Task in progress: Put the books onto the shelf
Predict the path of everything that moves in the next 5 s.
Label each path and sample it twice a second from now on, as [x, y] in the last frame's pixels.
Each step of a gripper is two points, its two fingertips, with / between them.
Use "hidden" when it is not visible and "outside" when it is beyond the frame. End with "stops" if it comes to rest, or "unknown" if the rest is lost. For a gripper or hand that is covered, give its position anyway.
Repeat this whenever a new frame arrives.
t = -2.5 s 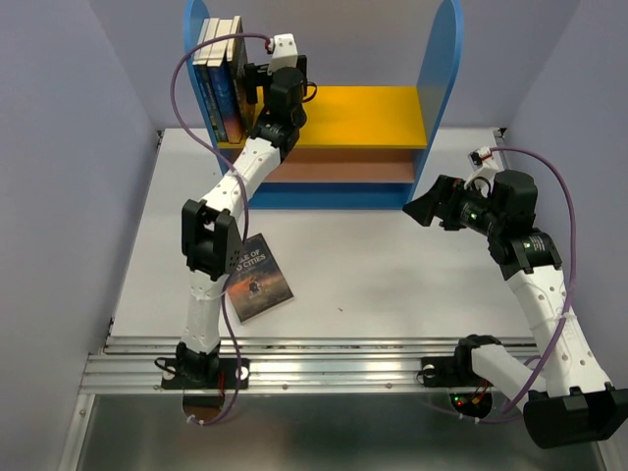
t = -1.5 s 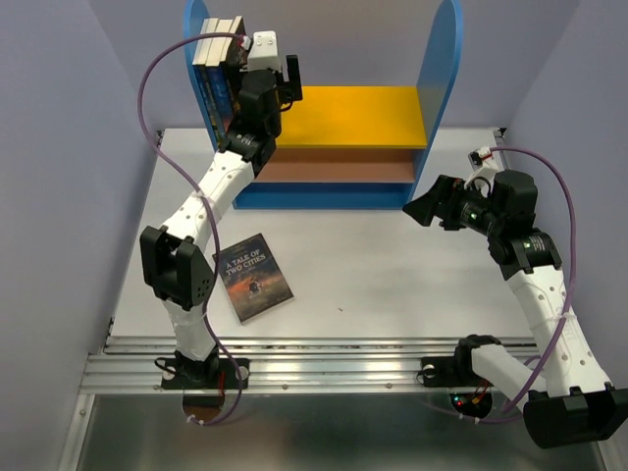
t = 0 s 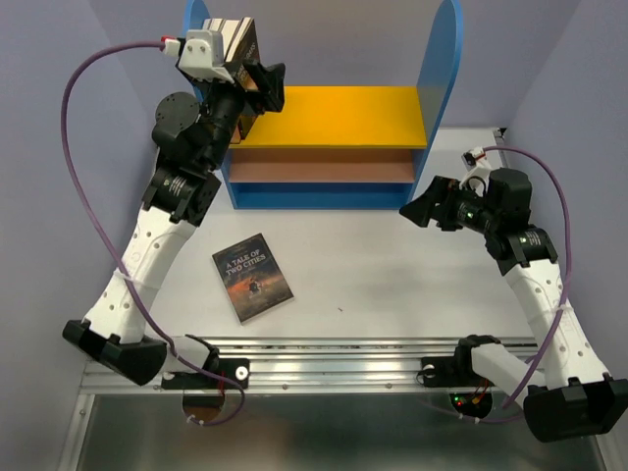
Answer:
A Tale of Two Cities book: [252, 278] [252, 278] [252, 278] [252, 278] [252, 278] [255, 274] [258, 271] [256, 269] [255, 268] [265, 263] [301, 241]
robot's left gripper: [239, 62]/[282, 64] [226, 202]/[254, 188] [218, 288]/[242, 265] [219, 292]/[238, 267] [222, 289]/[238, 271] [229, 278]/[236, 271] [230, 277]/[236, 270] [230, 277]/[236, 270] [231, 276]/[237, 270] [230, 278]/[250, 256] [249, 237]/[268, 227]
robot's right gripper: [400, 210]/[423, 211] [355, 243]/[379, 234] [308, 266]/[333, 255] [280, 260]/[304, 252] [265, 265]/[290, 260] [258, 266]/[281, 263] [260, 265]/[280, 262] [259, 262]/[276, 260] [258, 264]/[267, 263] [262, 265]/[266, 264] [317, 229]/[321, 228]

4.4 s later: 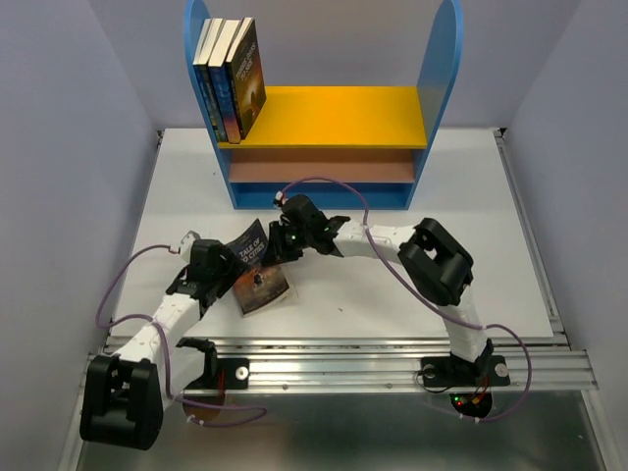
A Tale of Two Cities book: [256, 268] [300, 241] [306, 240] [312, 238] [312, 236] [305, 232] [296, 174] [296, 100] [292, 73] [276, 75] [261, 77]
robot's left gripper: [230, 280]/[245, 263] [241, 243]/[261, 229] [277, 224]/[289, 227] [283, 227]/[292, 233] [288, 228]/[295, 233] [292, 227]/[294, 229] [273, 163]/[278, 166] [288, 85]/[297, 88] [284, 68]/[293, 69] [256, 68]/[265, 68] [239, 75]/[248, 74]
robot's right gripper: [262, 264]/[266, 264] [304, 241]/[308, 240] [328, 227]/[331, 226] [325, 237]/[328, 235] [320, 238]/[322, 236] [318, 230]/[321, 229] [345, 190]/[376, 189] [354, 184]/[388, 185] [350, 189]/[384, 189] stops

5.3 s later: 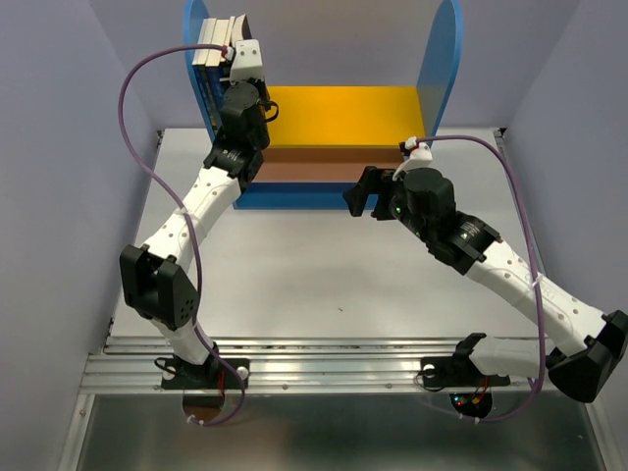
black book with sunset cover: [234, 79] [235, 79] [236, 79] [241, 79] [247, 79] [250, 79] [249, 79] [239, 78] stops
robot's left gripper: [237, 78]/[247, 77] [234, 87]/[253, 84] [232, 89]/[261, 84] [225, 91]/[265, 83] [163, 81]/[208, 64] [179, 136]/[218, 121] [181, 141]/[217, 126] [189, 139]/[226, 127] [232, 115]/[236, 115] [245, 107]/[245, 107] [241, 101]/[241, 101]
robot's right gripper: [347, 191]/[380, 190] [347, 192]/[380, 191] [344, 194]/[377, 192] [323, 182]/[355, 178] [297, 131]/[322, 126] [280, 105]/[294, 102] [257, 101]/[267, 97] [250, 101]/[260, 97] stops

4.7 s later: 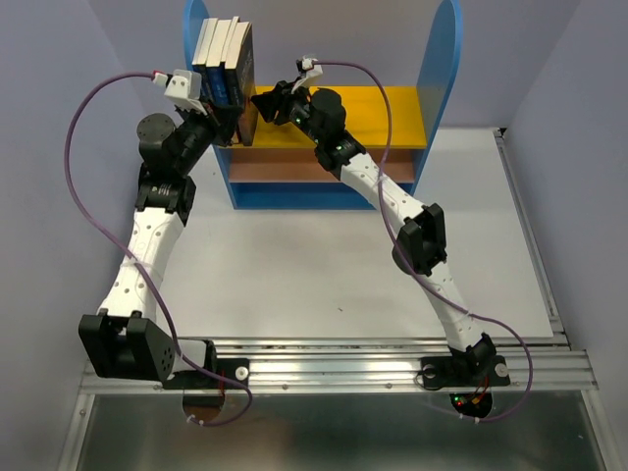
robot's left gripper: [241, 107]/[241, 107] [241, 99]/[241, 99] [241, 97]/[241, 97] [243, 128]/[243, 128] [238, 125]/[238, 125] [240, 124]/[240, 124] [233, 130]/[233, 130] [230, 126]/[230, 126] [228, 124]/[228, 124] [222, 117]/[230, 122] [212, 95]/[244, 116]
robot's right gripper: [249, 100]/[260, 96] [249, 100]/[260, 96] [250, 104]/[262, 100] [251, 107]/[263, 102] [251, 108]/[263, 103] [251, 109]/[263, 103] [251, 109]/[263, 104] [251, 110]/[263, 104] [251, 110]/[263, 104] [252, 113]/[266, 108] [261, 117]/[281, 115]

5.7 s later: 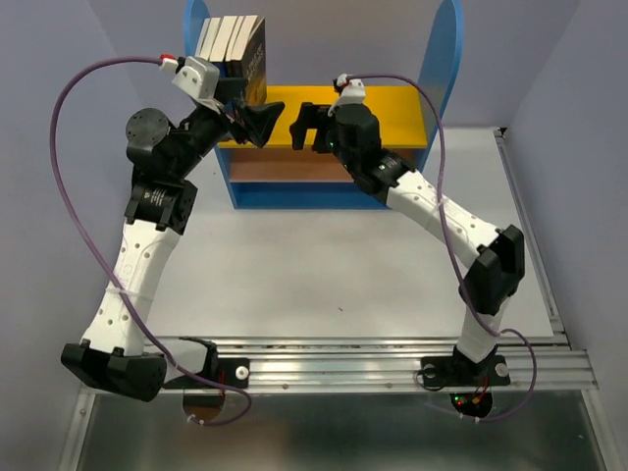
robot's left gripper: [247, 79]/[282, 101] [297, 72]/[335, 78] [278, 78]/[314, 71] [257, 78]/[290, 68] [256, 80]/[288, 68] [258, 74]/[290, 58] [255, 66]/[286, 48] [264, 79]/[295, 63] [267, 85]/[297, 70] [270, 76]/[302, 63] [280, 36]/[317, 25]
robot's right gripper: [293, 127]/[328, 125] [335, 181]/[368, 175] [338, 189]/[370, 181] [337, 190]/[369, 182] [332, 194]/[364, 186] stops

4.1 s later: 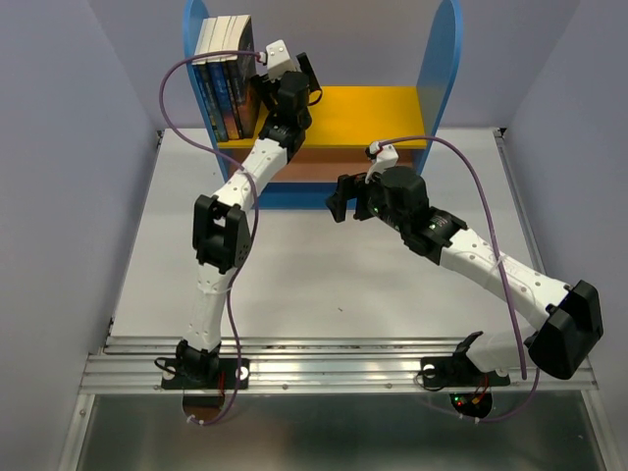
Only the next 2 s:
robot's left gripper: [268, 84]/[298, 70] [271, 70]/[303, 56] [280, 29]/[319, 19] [212, 71]/[255, 60] [172, 187]/[201, 161]
robot's right gripper: [327, 199]/[358, 190] [327, 199]/[357, 190] [331, 197]/[362, 189] [346, 193]/[380, 191] [364, 204]/[398, 206]

